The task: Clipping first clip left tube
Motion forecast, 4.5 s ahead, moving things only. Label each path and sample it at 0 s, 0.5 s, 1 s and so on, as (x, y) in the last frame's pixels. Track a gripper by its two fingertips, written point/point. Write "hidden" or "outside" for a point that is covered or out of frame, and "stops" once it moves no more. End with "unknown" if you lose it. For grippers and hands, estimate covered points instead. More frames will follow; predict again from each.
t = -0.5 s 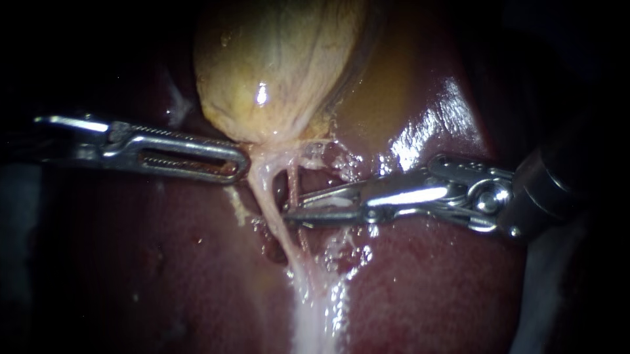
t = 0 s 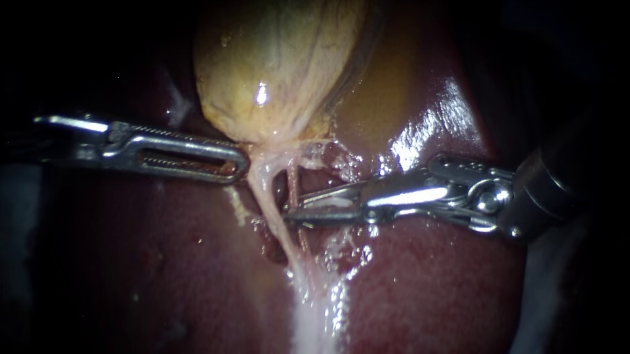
white surgical clip: (322, 206) (328, 210) (334, 213) (340, 216) (333, 226) (322, 232) (305, 244) (286, 257) (273, 263) (270, 260)
right gripper: (287, 206)/(282, 214) (293, 205)/(288, 225) (299, 203)/(294, 235) (305, 201)/(300, 245) (298, 210)/(294, 255) (288, 215)/(280, 261) (270, 227)/(263, 274) (251, 241)/(246, 288) (238, 252)/(235, 289) (235, 255)/(233, 276)

